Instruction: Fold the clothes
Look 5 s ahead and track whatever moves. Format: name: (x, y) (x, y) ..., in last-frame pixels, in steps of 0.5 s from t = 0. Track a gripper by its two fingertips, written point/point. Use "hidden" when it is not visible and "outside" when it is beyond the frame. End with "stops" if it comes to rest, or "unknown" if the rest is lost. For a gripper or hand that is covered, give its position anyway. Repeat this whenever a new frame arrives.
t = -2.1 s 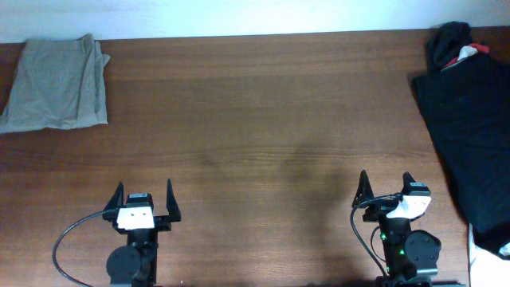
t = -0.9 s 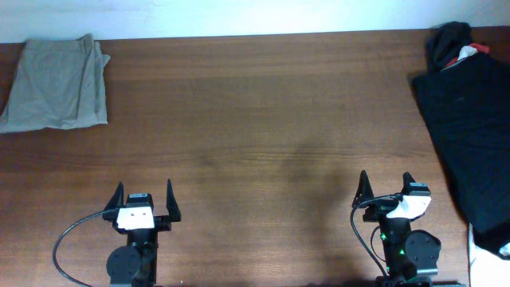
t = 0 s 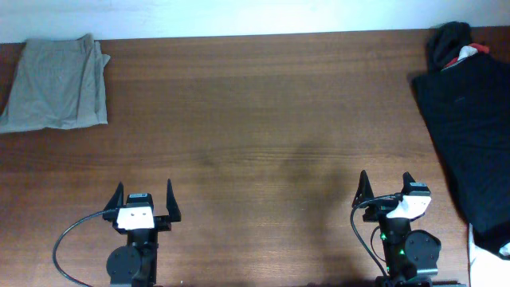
black shorts: (478, 143) (478, 143) (478, 143) (478, 143) (478, 143) (478, 143) (478, 143) (484, 142) (407, 129) (309, 134) (257, 149)
right gripper: (363, 170)/(406, 172) (363, 170)/(406, 172) (357, 169)/(398, 170) (362, 147)/(403, 140) (380, 79)/(409, 84) (398, 98)/(421, 98) (408, 103)/(426, 102) (426, 88)/(434, 90) (318, 86)/(325, 88) (253, 105)/(271, 110) (299, 83)/(342, 91)

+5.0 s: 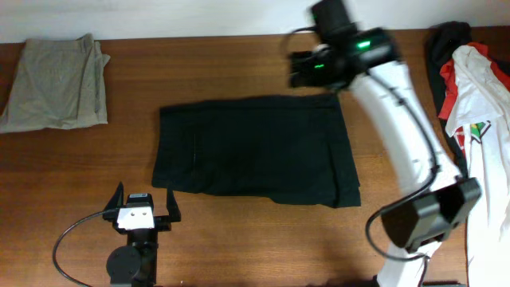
black shorts: (257, 149) (257, 149) (257, 149) (257, 149) (249, 148) (209, 145) (236, 148) (253, 152) (253, 150) (267, 152) (266, 152)
left gripper: (120, 182)/(169, 179) (148, 174)/(193, 189) (160, 156)/(183, 172) (171, 138)/(174, 155) (163, 142)/(162, 148) (169, 96)/(167, 102) (229, 114)/(226, 120) (248, 117)/(244, 122) (233, 111)/(229, 116) (271, 122)/(265, 129) (230, 113)/(226, 129)
right gripper: (292, 83)/(335, 89) (360, 85)/(421, 104) stops

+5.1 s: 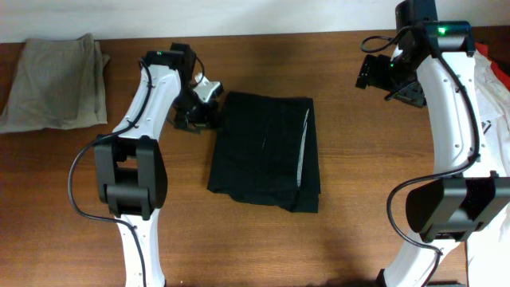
black shorts: (265, 151) (264, 151) (173, 112) (83, 78) (58, 84) stops
left gripper: (222, 112)/(218, 129) (224, 134)/(221, 142) (141, 101)/(139, 107) (56, 72)/(55, 79) (21, 80)/(20, 87) (27, 80)/(29, 90) (20, 44)/(23, 47) (2, 10)/(17, 10) (3, 16)/(30, 19) stops
right gripper: (359, 86)/(421, 105) (359, 86)/(421, 105) (359, 86)/(421, 105) (359, 86)/(421, 105) (359, 86)/(421, 105) (359, 86)/(421, 105) (359, 86)/(421, 105) (347, 106)/(412, 120) (345, 138)/(405, 146) (371, 167)/(410, 171) (367, 166)/(406, 171)

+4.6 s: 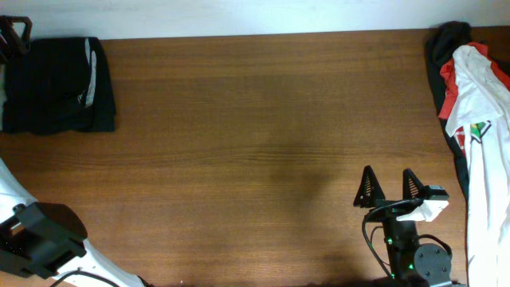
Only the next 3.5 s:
left gripper: (3, 16)/(30, 19) (3, 16)/(30, 19) (3, 16)/(30, 19) (40, 3)/(93, 5) (106, 115)/(164, 124) (118, 157)/(173, 163) (116, 173)/(168, 173) (115, 183)/(164, 179)

